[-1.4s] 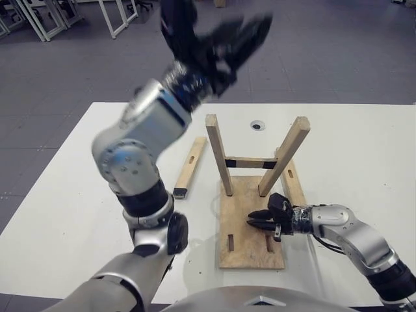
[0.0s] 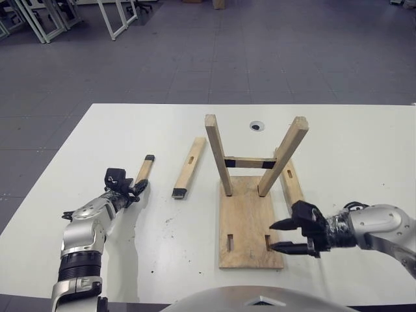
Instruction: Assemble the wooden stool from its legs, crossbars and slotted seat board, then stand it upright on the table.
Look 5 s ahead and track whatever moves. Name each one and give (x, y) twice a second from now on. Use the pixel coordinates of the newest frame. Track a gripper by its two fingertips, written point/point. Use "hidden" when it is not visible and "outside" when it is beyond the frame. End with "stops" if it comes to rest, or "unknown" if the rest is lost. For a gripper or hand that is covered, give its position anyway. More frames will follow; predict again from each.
wooden stool seat with two fitted legs: (252, 198) (251, 188) (251, 178) (251, 172) stops
short wooden crossbar with black ends: (144, 173) (133, 129) (122, 85) (134, 62) (180, 72) (225, 82) (289, 116) (310, 148) (302, 155) (298, 156) (293, 156)
left gripper: (132, 179)/(147, 181) (123, 142)/(139, 143) (114, 104)/(132, 105) (126, 84)/(144, 85) (168, 90)/(185, 94) (211, 96)/(226, 103) (212, 112)/(233, 122) (193, 131)/(218, 139) (188, 138)/(213, 145) stops
right gripper: (269, 228)/(269, 246) (270, 191)/(266, 209) (271, 155)/(264, 172) (269, 121)/(259, 136) (263, 91)/(253, 101) (257, 61)/(247, 67) (300, 91)/(290, 93) (321, 132)/(310, 133) (312, 140)/(301, 142) (307, 139)/(296, 141) (302, 138)/(292, 141)

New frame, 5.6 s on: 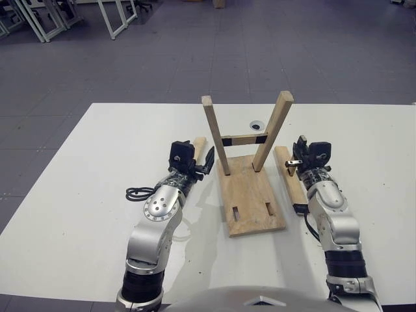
short wooden crossbar with black ends: (296, 157) (303, 162) (321, 156) (318, 157) (318, 157) (318, 157) (317, 157) (320, 158) (393, 59) (342, 75) (290, 91)
slotted wooden leg: (291, 181) (295, 183) (311, 179) (311, 179) (311, 180) (311, 180) (311, 180) (310, 179) (330, 73) (289, 96) (249, 118)
left gripper: (189, 140)/(214, 146) (189, 142)/(214, 148) (188, 142)/(213, 148) (189, 141)/(214, 146) (188, 141)/(213, 146) (187, 141)/(212, 146) (187, 142)/(211, 146) (188, 144)/(213, 148) (229, 148)/(235, 152) (232, 138)/(239, 141) (236, 128)/(244, 130)
right gripper: (305, 140)/(294, 143) (313, 148)/(302, 149) (337, 138)/(315, 136) (356, 86)/(332, 87) (346, 125)/(323, 125) (337, 163)/(315, 164) (327, 202)/(307, 202) (326, 192)/(309, 194) (351, 125)/(340, 123) (321, 144)/(313, 147) (291, 162)/(287, 171)

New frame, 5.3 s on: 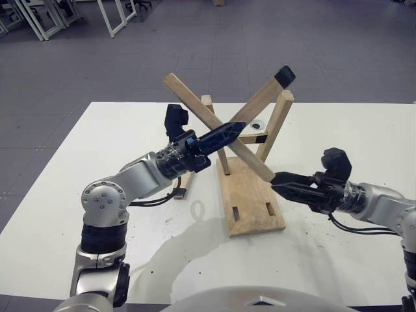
wooden stool seat with two fitted legs: (251, 172) (251, 172) (251, 172) (252, 173) (252, 172) (250, 168) (250, 166) (250, 166) (240, 168) (244, 168) (244, 168)
short wooden crossbar with black ends: (259, 101) (256, 140) (253, 172) (255, 174) (255, 174) (257, 184) (257, 188) stops
slotted wooden leg: (224, 132) (219, 158) (215, 178) (217, 180) (217, 178) (218, 181) (218, 182) (219, 181) (218, 192) stops
left gripper: (238, 122)/(246, 123) (234, 151)/(242, 159) (230, 174)/(238, 188) (232, 175)/(239, 190) (233, 173)/(238, 189) (236, 179)/(238, 196) (238, 181)/(238, 199) (238, 181)/(238, 199) (217, 183)/(226, 213) (177, 163)/(195, 179) (177, 174)/(198, 178)
right gripper: (274, 174)/(271, 186) (277, 192)/(271, 205) (278, 206)/(271, 222) (275, 208)/(268, 224) (274, 208)/(267, 224) (277, 207)/(269, 222) (272, 200)/(263, 216) (263, 203)/(254, 220) (261, 201)/(253, 219) (274, 197)/(261, 211) (281, 198)/(266, 210)

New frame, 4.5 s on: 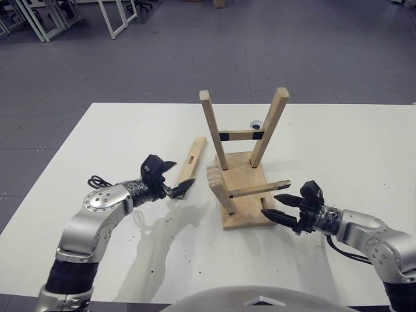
short wooden crossbar with black ends: (259, 189) (259, 189) (259, 189) (228, 190) (228, 190) (228, 190) (228, 190) (228, 190) (228, 190) (228, 190) (235, 187)
slotted wooden leg: (220, 189) (220, 189) (220, 189) (188, 179) (188, 179) (188, 179) (188, 179) (188, 179) (188, 179) (188, 178) (194, 178)
slotted wooden leg: (189, 167) (189, 167) (187, 167) (162, 137) (202, 29) (273, 40) (281, 49) (292, 120) (304, 191) (289, 196) (277, 192)
left gripper: (177, 163)/(195, 179) (177, 174)/(198, 178) (173, 182)/(188, 183) (148, 158)/(164, 161) (182, 62)/(191, 62) (220, 84)/(234, 96) (222, 93)/(236, 107) (196, 87)/(208, 95) (169, 81)/(181, 83) (172, 86)/(185, 88) (172, 88)/(186, 90)
right gripper: (274, 197)/(261, 211) (281, 198)/(266, 210) (304, 195)/(283, 207) (294, 187)/(276, 200) (276, 49)/(267, 56) (254, 24)/(269, 5) (255, 34)/(262, 25) (265, 108)/(267, 113) (274, 182)/(272, 201) (263, 186)/(259, 204) (255, 185)/(250, 203)

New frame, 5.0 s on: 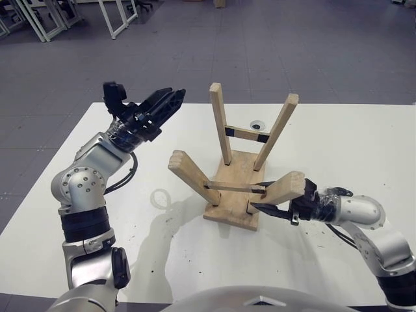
wooden stool seat with two fitted legs: (242, 167) (247, 159) (247, 157) (246, 154) stops
short wooden crossbar with black ends: (235, 187) (239, 175) (238, 172) (236, 169) (234, 167) (233, 166) (233, 166) (236, 165) (238, 167) stops
slotted wooden leg: (194, 178) (202, 164) (201, 160) (201, 156) (199, 152) (199, 152) (199, 151) (203, 153) (205, 156) stops
slotted wooden leg: (277, 192) (279, 178) (275, 175) (271, 172) (267, 169) (266, 168) (266, 168) (271, 165) (274, 165) (274, 169) (274, 169)
left gripper: (172, 88)/(186, 90) (170, 79)/(185, 84) (195, 108)/(208, 114) (220, 136)/(232, 143) (237, 149)/(253, 159) (154, 28)/(183, 30) (155, 108)/(178, 113) (186, 176)/(199, 186) (205, 206)/(213, 218) (201, 199)/(210, 210) (189, 177)/(204, 187)
right gripper: (255, 185)/(250, 203) (257, 172)/(253, 189) (255, 169)/(250, 185) (253, 166)/(247, 182) (250, 163)/(244, 178) (249, 163)/(242, 178) (249, 163)/(243, 177) (252, 162)/(248, 177) (258, 166)/(253, 185) (276, 165)/(266, 190) (304, 127)/(285, 144)

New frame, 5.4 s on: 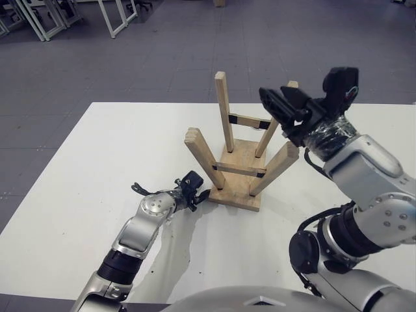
wooden stool seat with two fitted legs: (246, 153) (245, 151) (243, 149) (238, 148) (226, 145) (225, 144) (226, 200) (229, 233) (229, 229) (229, 229) (233, 219)
short wooden crossbar with black ends: (239, 170) (238, 167) (234, 164) (227, 155) (257, 132) (257, 131) (268, 174) (266, 196) (260, 191) (260, 191) (264, 183)
slotted wooden leg: (205, 159) (205, 156) (202, 152) (188, 139) (188, 115) (188, 114) (192, 160) (195, 199) (197, 204) (197, 204) (200, 200)
slotted wooden leg: (275, 168) (274, 165) (268, 163) (251, 154) (256, 111) (257, 111) (265, 163) (263, 200) (257, 201) (257, 201) (262, 197)
left gripper: (197, 181)/(211, 190) (192, 185)/(207, 193) (184, 188)/(201, 196) (171, 181)/(185, 191) (171, 154)/(183, 167) (177, 127)/(190, 145) (181, 148)/(182, 158) (182, 138)/(182, 142) (149, 138)/(156, 147) (173, 208)/(175, 235) (188, 216)/(191, 240)
right gripper: (281, 86)/(260, 89) (304, 117)/(283, 123) (307, 151)/(289, 161) (250, 187)/(242, 204) (266, 169)/(257, 187) (274, 117)/(265, 137) (271, 159)/(275, 167) (274, 154)/(281, 159) (300, 168)/(294, 181) (297, 212)/(296, 246) (284, 213)/(281, 240)

